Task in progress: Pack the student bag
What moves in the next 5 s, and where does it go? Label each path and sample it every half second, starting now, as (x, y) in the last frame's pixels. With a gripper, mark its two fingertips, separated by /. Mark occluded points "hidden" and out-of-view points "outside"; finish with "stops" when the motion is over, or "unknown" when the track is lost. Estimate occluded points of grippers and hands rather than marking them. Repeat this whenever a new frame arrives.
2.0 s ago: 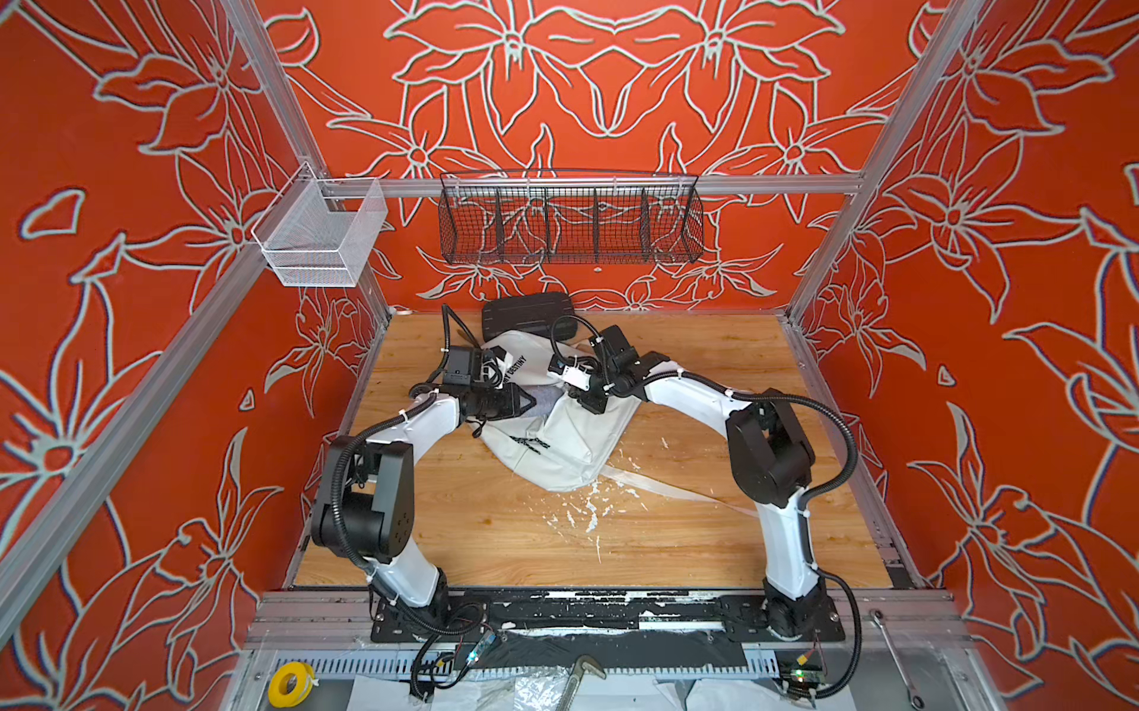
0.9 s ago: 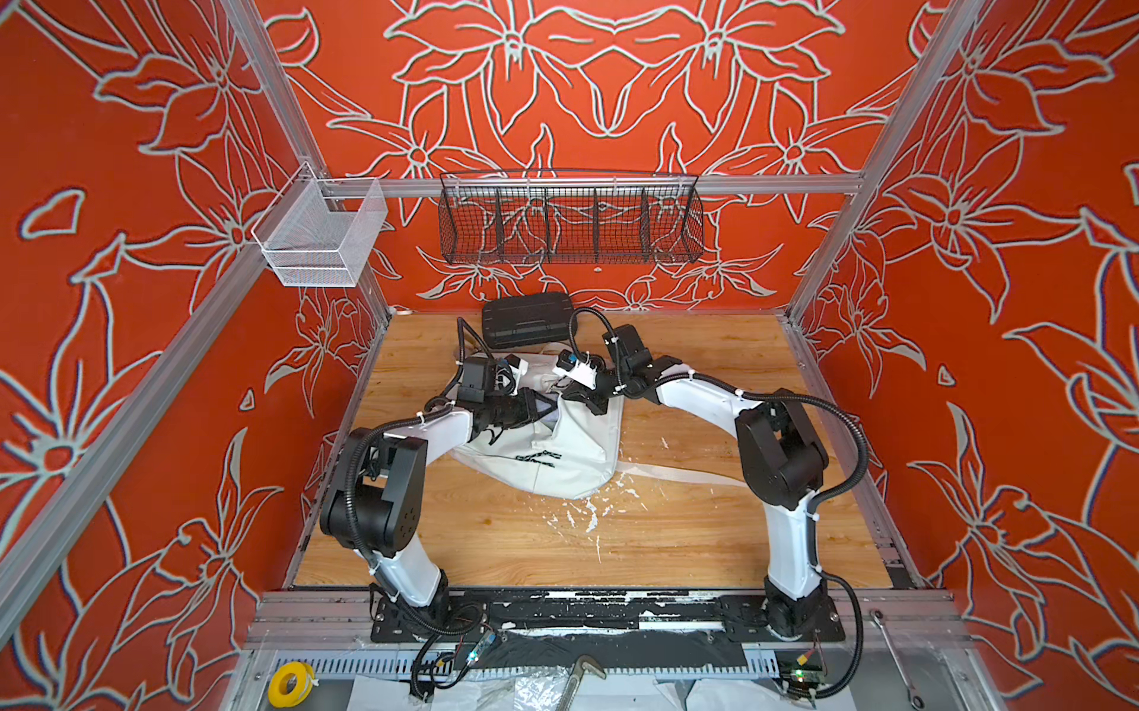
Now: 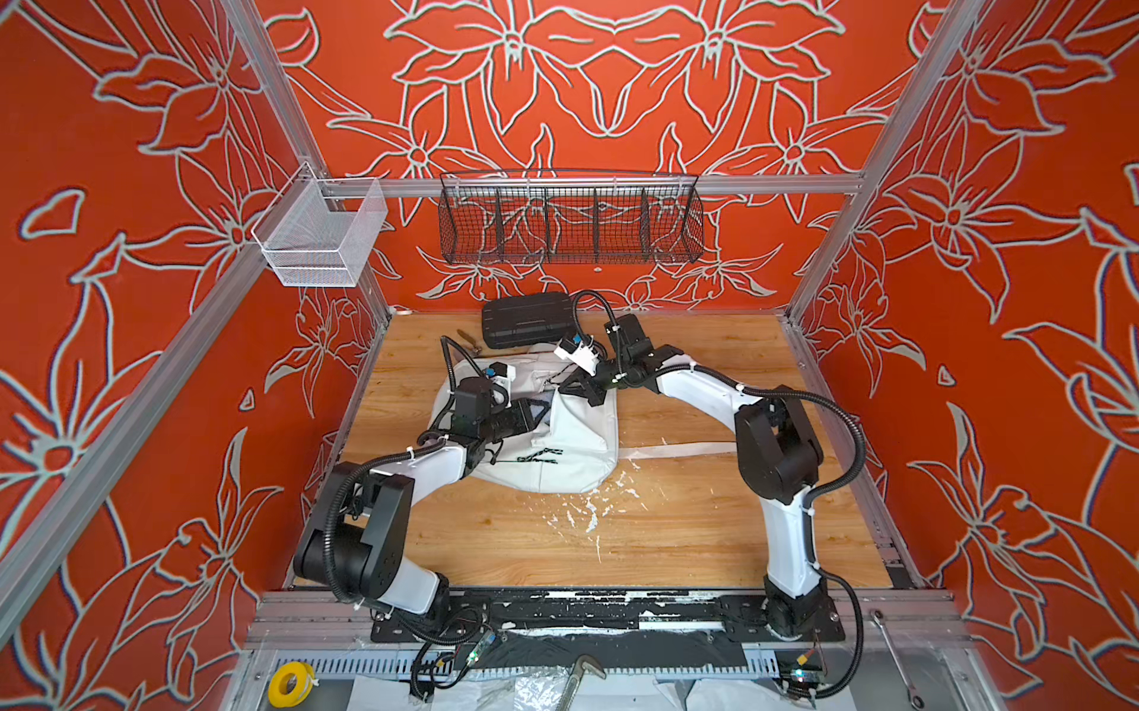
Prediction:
right gripper: (559, 387)/(561, 391) (561, 387)/(563, 391) (564, 387)/(566, 391) (564, 387)/(566, 391) (563, 384)/(564, 388) (563, 385)/(565, 389) (549, 382)/(553, 389) (560, 411)/(569, 419) (592, 404)/(601, 413) (650, 398)/(664, 408) (715, 418)/(737, 421)

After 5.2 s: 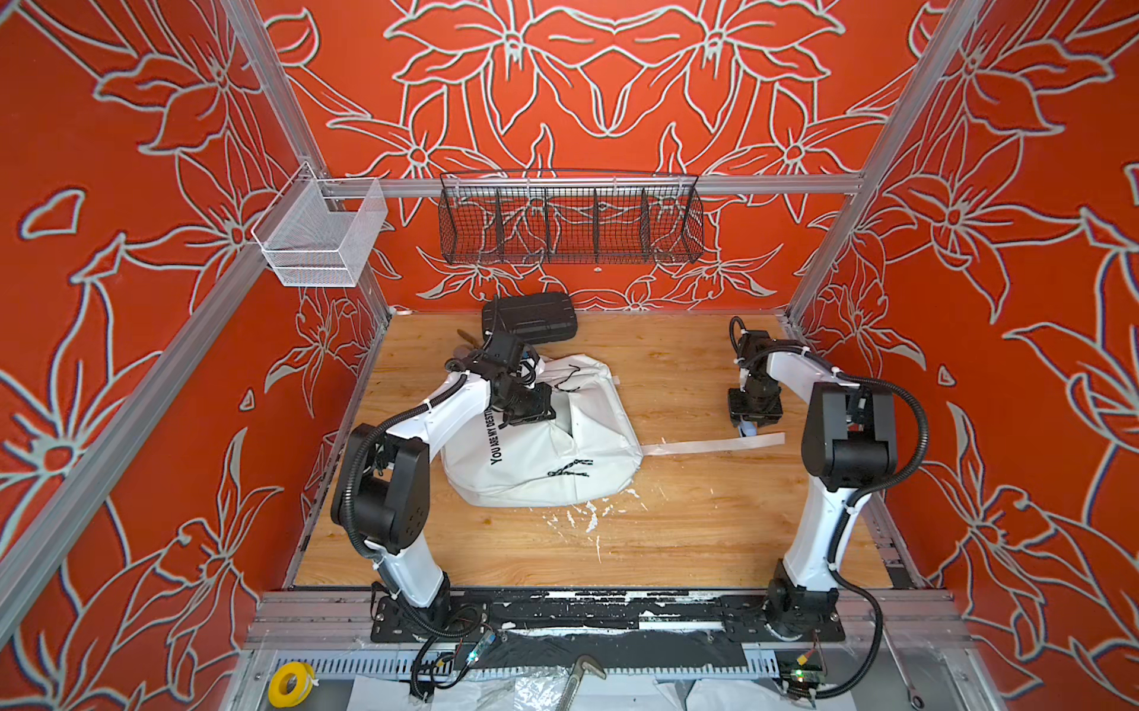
small blue pencil sharpener: (749, 427) (744, 427) (660, 370) hidden hidden hidden hidden (568, 405) (578, 402) (577, 406) hidden
left gripper: (555, 418)/(555, 412) (553, 418)/(553, 412) (553, 418)/(553, 412) (555, 417)/(555, 412) (557, 416)/(557, 411) (557, 416)/(557, 411) (558, 415)/(558, 410) (556, 406)/(557, 401) (542, 376)/(551, 366) (528, 381)/(549, 372) (527, 387)/(549, 377)
right gripper: (737, 425)/(762, 425) (737, 425)/(753, 425) (655, 366)/(666, 375) (613, 378)/(623, 387) (571, 391)/(580, 399) (557, 398)/(566, 407) (558, 399)/(567, 409) (563, 392)/(574, 404) (573, 385)/(583, 395) (573, 390)/(581, 397) (574, 398)/(582, 404)

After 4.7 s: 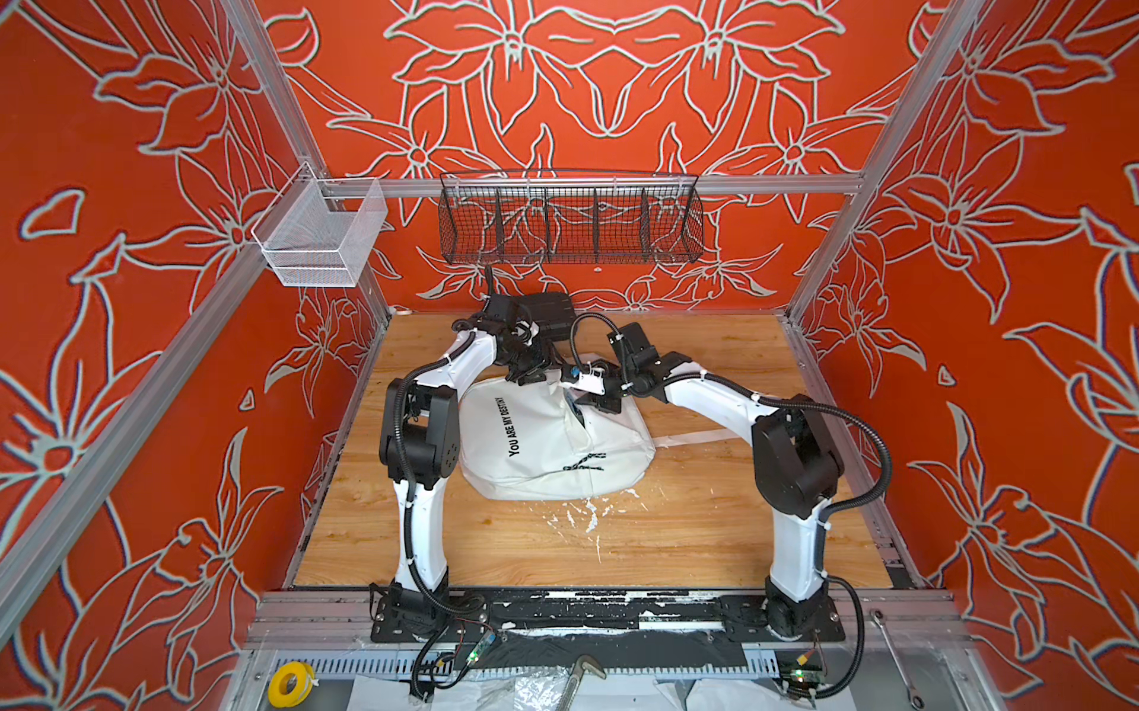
left gripper: (523, 384)/(545, 379) (530, 389)/(553, 376) (532, 392)/(552, 376) (529, 395)/(548, 378) (524, 395)/(543, 378) (526, 389)/(544, 373) (529, 394)/(548, 385) (529, 398)/(548, 394) (527, 404)/(547, 397) (530, 393)/(551, 387) (540, 368)/(556, 364)

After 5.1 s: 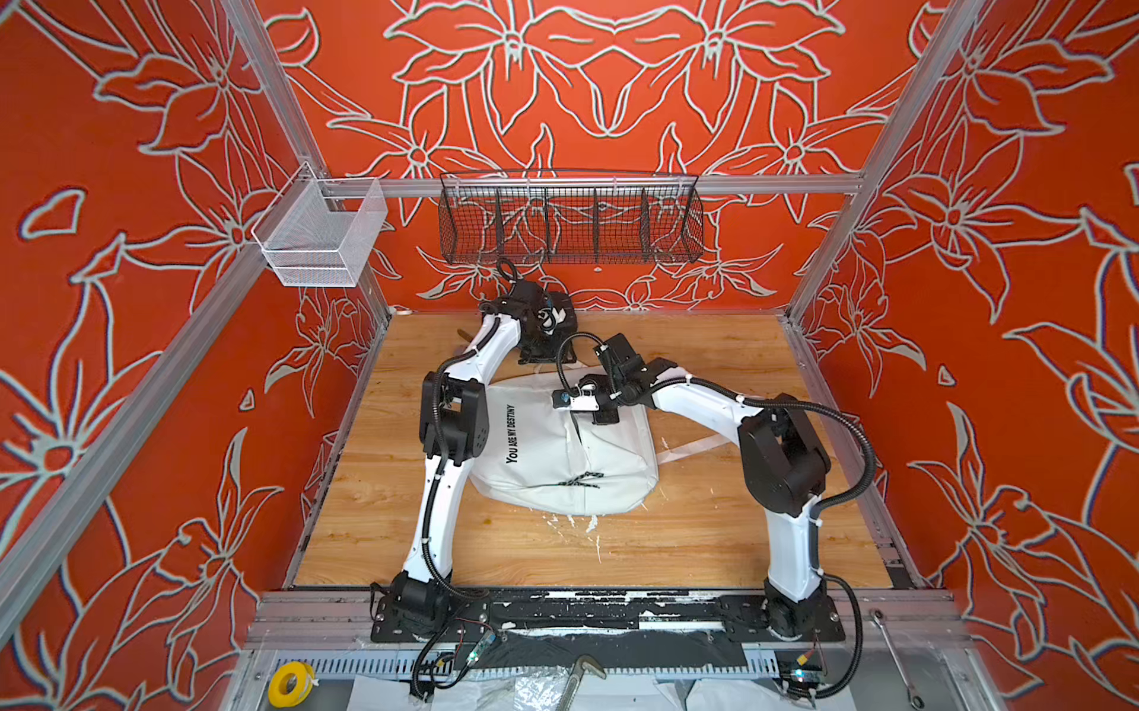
left gripper: (541, 364)/(557, 361) (561, 379)/(573, 373) (561, 384)/(573, 379) (548, 385)/(558, 381) (529, 385)/(538, 381) (508, 383)/(518, 379) (490, 381)/(502, 375) (498, 381)/(517, 369) (528, 406)/(548, 399) (524, 412)/(543, 408) (519, 422)/(535, 416)

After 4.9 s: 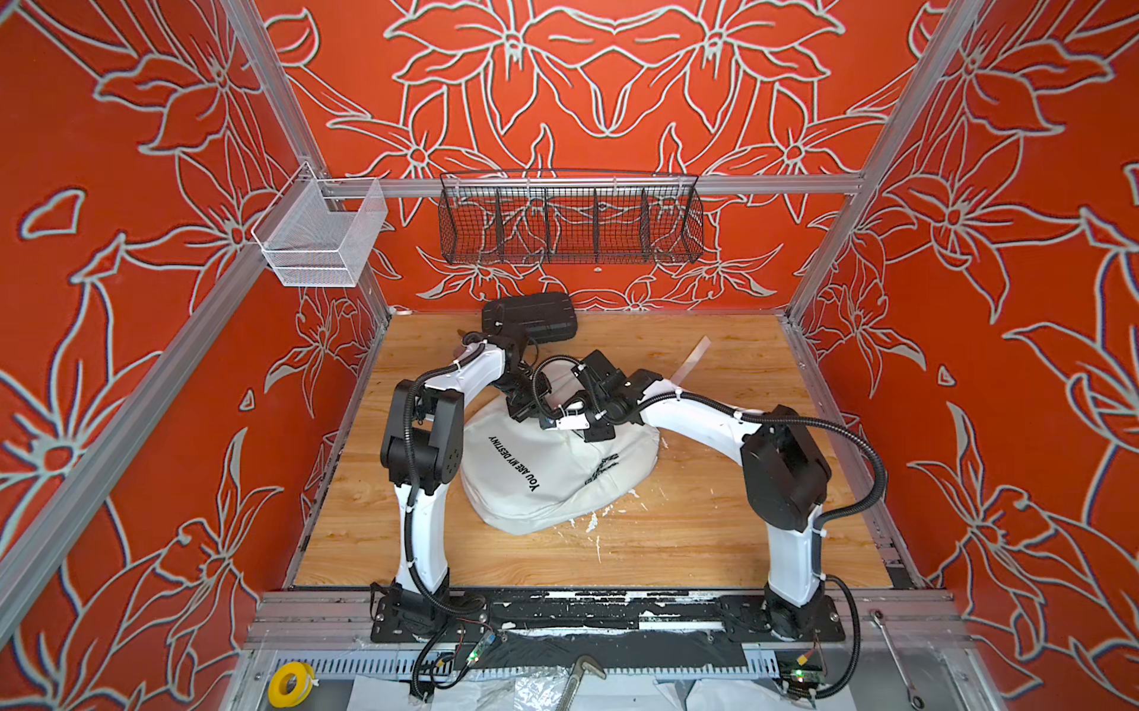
left gripper: (520, 421)/(536, 416) (516, 423)/(532, 418) (523, 417)/(543, 413) (531, 415)/(552, 411) (541, 424)/(559, 421) (548, 434)/(569, 432) (543, 428)/(563, 427) stops
right gripper: (571, 432)/(580, 439) (580, 443)/(593, 450) (586, 443)/(598, 450) (586, 441)/(597, 447) (581, 437)/(590, 443) (580, 432)/(589, 437) (582, 437)/(591, 443) (584, 443)/(593, 448) (585, 445)/(595, 451) stops

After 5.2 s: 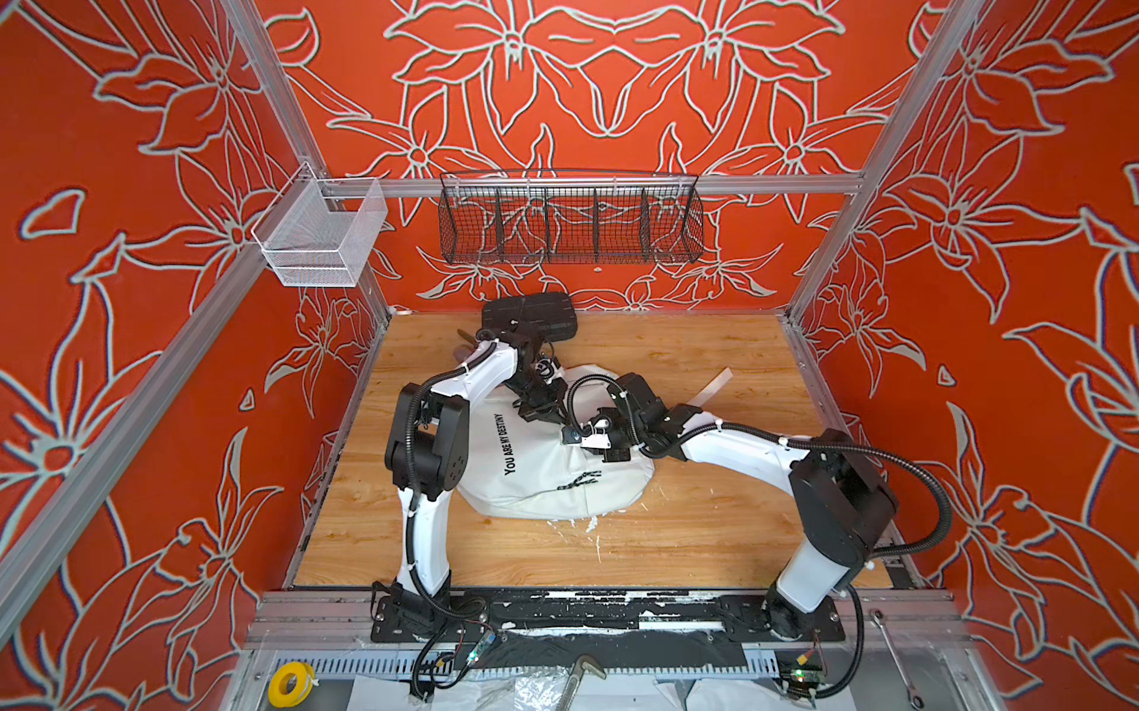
left gripper: (543, 421)/(564, 421) (543, 421)/(564, 423) (548, 423)/(568, 423) (550, 416)/(571, 418) (550, 425)/(568, 426) (550, 446)/(566, 445) (550, 454)/(568, 457) stops

